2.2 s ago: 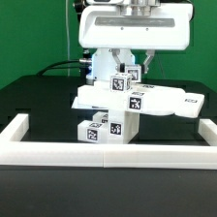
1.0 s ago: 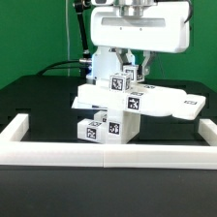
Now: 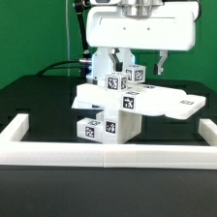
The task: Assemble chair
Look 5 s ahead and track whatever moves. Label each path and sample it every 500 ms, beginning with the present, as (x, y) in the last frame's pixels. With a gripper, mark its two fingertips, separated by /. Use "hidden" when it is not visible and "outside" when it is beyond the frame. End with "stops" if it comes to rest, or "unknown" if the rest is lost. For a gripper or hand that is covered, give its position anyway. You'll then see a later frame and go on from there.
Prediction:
white cube nut with markers: (135, 74) (135, 74) (135, 74) (136, 74) (137, 74) (137, 74) (137, 74) (138, 74) (140, 74) stops
gripper: (122, 71)/(154, 74) (120, 72)/(154, 73) (120, 73)/(151, 72) (127, 73)/(143, 72) (128, 73)/(142, 72) (128, 73)/(143, 73) (130, 72)/(144, 73) (134, 72)/(145, 74) (137, 72)/(146, 74) (131, 72)/(158, 75) (127, 73)/(160, 74)

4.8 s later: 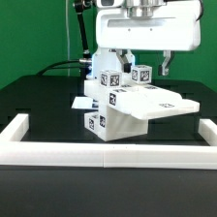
white cube nut with markers: (141, 74) (141, 74) (141, 74) (142, 75) (142, 75) (142, 75) (143, 75) (145, 75) (147, 75) stops
gripper: (129, 72)/(160, 74) (126, 73)/(160, 73) (126, 74)/(158, 72) (135, 74)/(149, 73) (135, 73)/(149, 73) (135, 73)/(150, 74) (137, 73)/(150, 74) (140, 73)/(150, 74) (142, 73)/(150, 75) (135, 73)/(163, 75) (133, 74)/(166, 74)

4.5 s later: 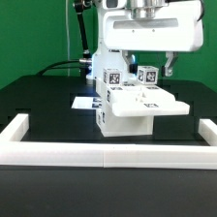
white chair assembly: (134, 105) (134, 105) (134, 105) (134, 105) (134, 105) (135, 105) (136, 105) (137, 105) stops
white cube nut with markers: (148, 75) (148, 75) (148, 75) (148, 76) (147, 75) (148, 75) (149, 75) (151, 75) (152, 76) stops
gripper: (135, 73)/(163, 75) (133, 74)/(166, 74) (132, 75)/(164, 73) (140, 75)/(155, 74) (141, 74)/(155, 74) (142, 74)/(155, 75) (144, 74)/(155, 75) (147, 74)/(154, 75) (151, 74)/(155, 76) (147, 73)/(162, 77) (141, 74)/(170, 76)

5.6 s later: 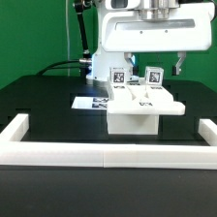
white cube nut with markers: (154, 76) (154, 76) (154, 76) (155, 76) (157, 76) (158, 76) stops
gripper: (138, 75)/(172, 75) (147, 75)/(162, 74) (147, 75)/(162, 75) (149, 74)/(162, 75) (152, 74)/(161, 76) (154, 74)/(161, 76) (150, 73)/(170, 77) (145, 74)/(176, 76) (144, 75)/(177, 75) (147, 76)/(173, 75) (153, 75)/(167, 75)

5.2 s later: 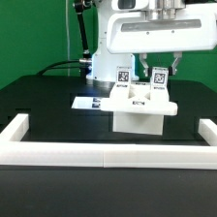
gripper: (153, 75)/(168, 75) (154, 75)/(168, 76) (151, 75)/(173, 76) (148, 75)/(180, 76) (146, 76)/(180, 75) (144, 77)/(175, 75) (148, 77)/(170, 75) (153, 76)/(166, 76) (152, 76)/(167, 76) (153, 76)/(168, 76) (155, 76)/(168, 76)

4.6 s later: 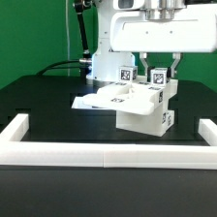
white chair assembly: (136, 103) (138, 102) (139, 102) (140, 102) (140, 102) (140, 102) (140, 102) (140, 102) (142, 102) (146, 101) (151, 101)
white cube nut with markers: (160, 77) (161, 77) (163, 77) (163, 78) (164, 78) stops
gripper: (154, 76)/(168, 76) (156, 76)/(168, 77) (159, 76)/(169, 77) (153, 75)/(177, 77) (149, 76)/(182, 76) (147, 77)/(181, 76) (147, 77)/(180, 75) (156, 76)/(171, 76) (157, 76)/(172, 76) (158, 76)/(172, 77) (162, 76)/(172, 77)

